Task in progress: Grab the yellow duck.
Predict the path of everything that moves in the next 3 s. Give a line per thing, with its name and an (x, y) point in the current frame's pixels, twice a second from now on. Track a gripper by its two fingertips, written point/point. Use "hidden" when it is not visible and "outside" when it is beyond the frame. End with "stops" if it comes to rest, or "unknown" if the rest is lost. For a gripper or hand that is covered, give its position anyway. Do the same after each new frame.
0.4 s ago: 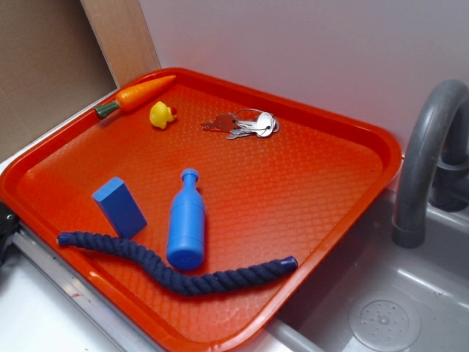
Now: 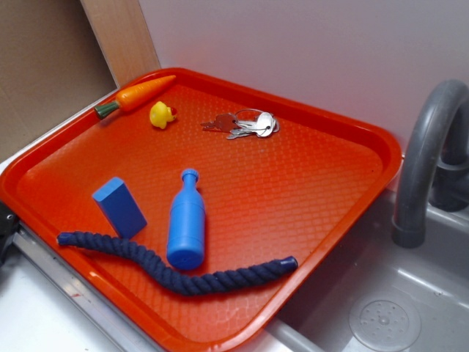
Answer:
yellow rubber duck: (162, 115) (163, 115) (164, 115) (165, 114) (148, 87) (127, 53) (114, 32)
black robot gripper: outside outside outside (144, 117)/(171, 120) (130, 88)/(157, 92) (112, 50)/(139, 56) (101, 28)/(128, 35)

